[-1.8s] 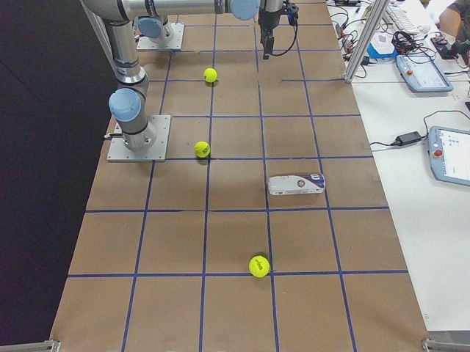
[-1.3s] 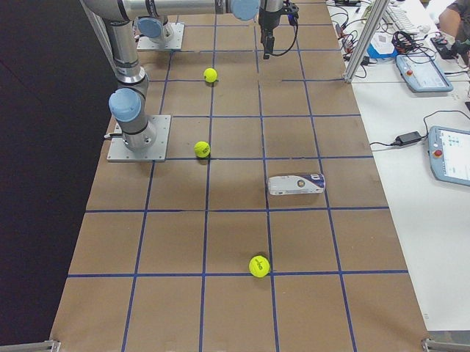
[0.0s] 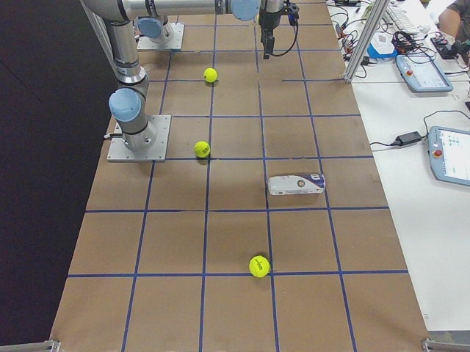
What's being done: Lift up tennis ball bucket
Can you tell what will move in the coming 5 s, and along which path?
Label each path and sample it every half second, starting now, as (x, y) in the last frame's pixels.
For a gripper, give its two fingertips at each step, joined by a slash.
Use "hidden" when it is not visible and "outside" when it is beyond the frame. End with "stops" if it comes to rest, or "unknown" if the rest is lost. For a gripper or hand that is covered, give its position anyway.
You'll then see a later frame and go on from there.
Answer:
white tennis ball can: (296, 184) (296, 184) (296, 184) (296, 184) (296, 184) (295, 183) (295, 181) (297, 169) (299, 156) (295, 135) (286, 108)
robot's right gripper: (263, 44)/(266, 59) (267, 46)/(270, 61) (289, 83)/(290, 101) (309, 138)/(313, 156) (307, 164)/(313, 182) (302, 170)/(309, 187) (295, 171)/(301, 189) (288, 173)/(293, 190) (293, 169)/(296, 178) (296, 124)/(302, 131) (290, 83)/(298, 86)

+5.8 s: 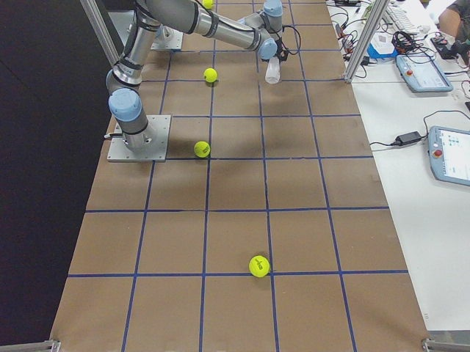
white tennis ball can: (273, 65) (273, 65) (273, 65) (273, 65) (277, 65) (281, 65) (283, 65) (283, 65) (283, 65) (284, 62) (286, 53)
robot's left gripper: outside outside outside outside (269, 6)/(271, 13) (280, 32)/(284, 34) (281, 43)/(287, 40) (278, 48)/(285, 43) (281, 51)/(287, 46) (282, 51)/(286, 48) (286, 37)/(286, 37)
robot's right gripper: (269, 66)/(277, 66) (261, 63)/(272, 63) (263, 54)/(280, 54) (265, 49)/(283, 52) (256, 47)/(274, 55) (253, 45)/(267, 57) (248, 42)/(255, 57) stops

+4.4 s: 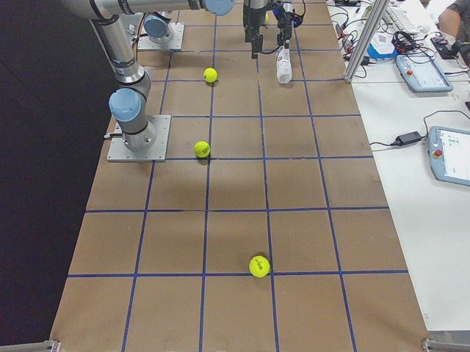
white tennis ball can: (283, 65) (286, 56) (288, 47) (289, 38) (288, 34) (287, 40) stops
robot's left gripper: (282, 52)/(286, 49) (285, 43)/(286, 42) (288, 26)/(288, 26) (290, 17)/(290, 17) (287, 22)/(287, 22) (287, 30)/(286, 31) (286, 33)/(285, 34) (285, 27)/(283, 31) (281, 4)/(275, 14) outside outside

